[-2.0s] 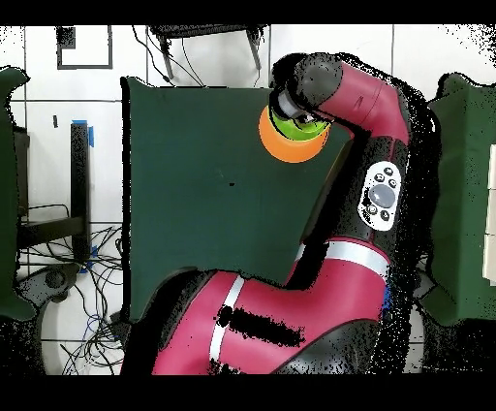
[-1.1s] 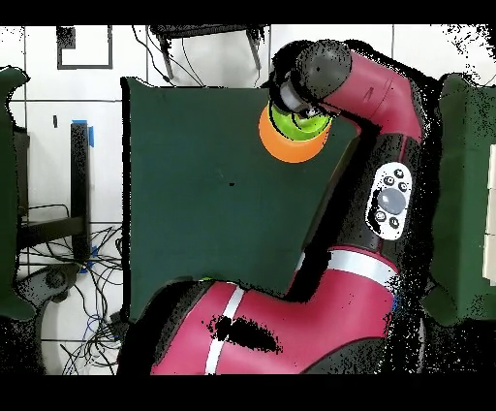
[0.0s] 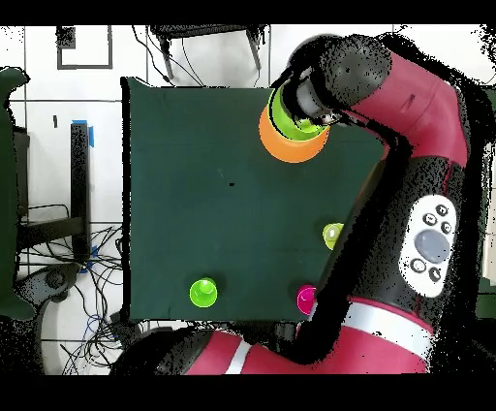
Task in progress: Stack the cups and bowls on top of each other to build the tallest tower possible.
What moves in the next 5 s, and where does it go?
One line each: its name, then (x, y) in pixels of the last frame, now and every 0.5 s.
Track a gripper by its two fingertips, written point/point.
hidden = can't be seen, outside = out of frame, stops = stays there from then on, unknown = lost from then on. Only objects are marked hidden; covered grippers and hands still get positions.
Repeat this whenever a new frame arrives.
gripper: (312, 95)/(321, 113) (329, 129)/(336, 147) (348, 153)/(353, 171) (346, 180)/(351, 196) (333, 196)/(338, 211) (312, 199)/(318, 215) (287, 201)/(295, 216) (259, 202)/(266, 217) (230, 203)/(235, 219) (220, 212)/(224, 228) (223, 213)/(227, 229)

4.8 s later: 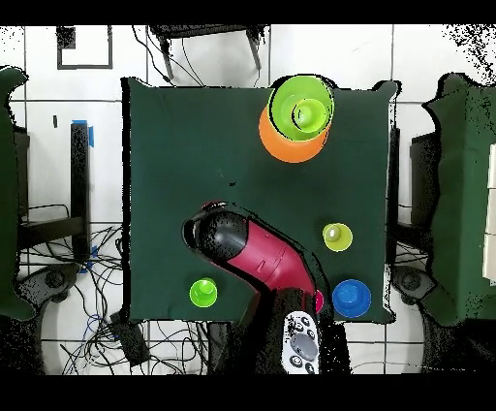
gripper: (221, 214)/(225, 230) (224, 210)/(227, 226) (219, 213)/(223, 228) (215, 224)/(218, 239) (218, 234)/(221, 250) (224, 230)/(227, 245) (222, 232)/(225, 247) (214, 239)/(218, 254) (204, 245)/(209, 260) (204, 239)/(208, 254) (210, 234)/(213, 249)

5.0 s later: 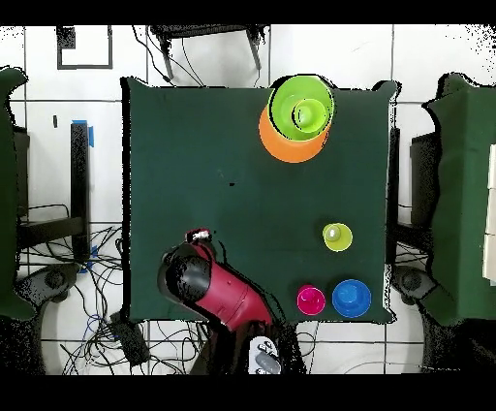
gripper: (210, 234)/(213, 249) (213, 240)/(216, 255) (211, 246)/(214, 260) (201, 245)/(205, 260) (200, 248)/(203, 263) (205, 263)/(209, 278) (206, 272)/(209, 287) (200, 277)/(203, 292) (200, 279)/(203, 294) (204, 283)/(207, 297) (204, 288)/(207, 302)

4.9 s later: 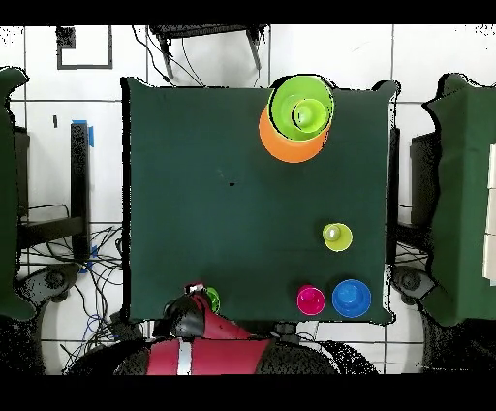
small green cup: (206, 301) (207, 304) (211, 301) hidden hidden hidden (281, 222) (295, 205) (315, 179) (327, 154) (333, 131)
gripper: (204, 288)/(207, 302) (207, 296)/(207, 296) (211, 293)/(211, 293) (224, 277)/(224, 277) (240, 250)/(240, 250) (252, 234)/(252, 234) (275, 211)/(275, 211) (300, 185)/(300, 185) (318, 159)/(318, 159) (330, 133)/(330, 133) (331, 111)/(331, 111)

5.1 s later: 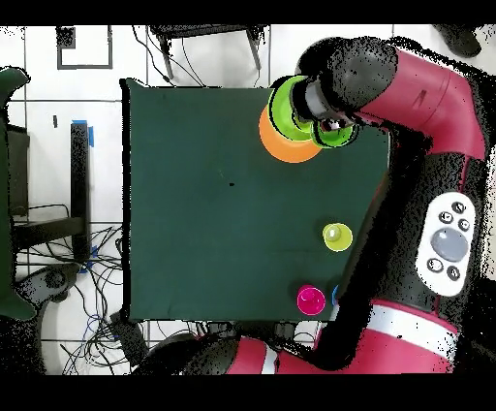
small green cup: (333, 128) (330, 119) (326, 119) (324, 119) (323, 118) (321, 118) (320, 118) (320, 117) (316, 115) (313, 115) (312, 116)
gripper: (330, 108)/(330, 108) (326, 102)/(326, 102) (321, 101)/(321, 101) (320, 101)/(320, 101) (319, 100)/(319, 100) (317, 100)/(317, 100) (316, 100)/(316, 100) (315, 100)/(315, 100) (312, 94)/(312, 94) (309, 95)/(309, 95) (306, 98)/(307, 98)

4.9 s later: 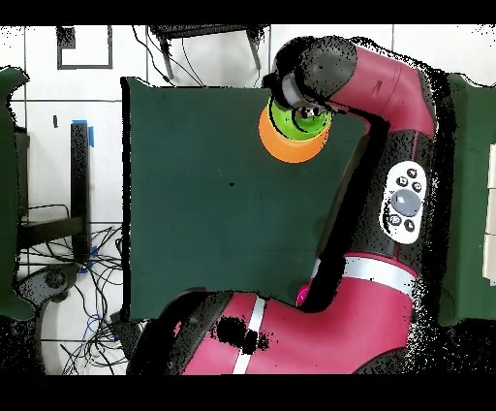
gripper: (306, 98)/(307, 98) (303, 89)/(309, 107) (303, 89)/(309, 106) (304, 91)/(311, 109) (302, 110)/(308, 128) (310, 131)/(314, 149) (320, 156)/(323, 173) (323, 176)/(326, 192) (325, 194)/(329, 209) (323, 208)/(328, 223) (323, 214)/(329, 228)

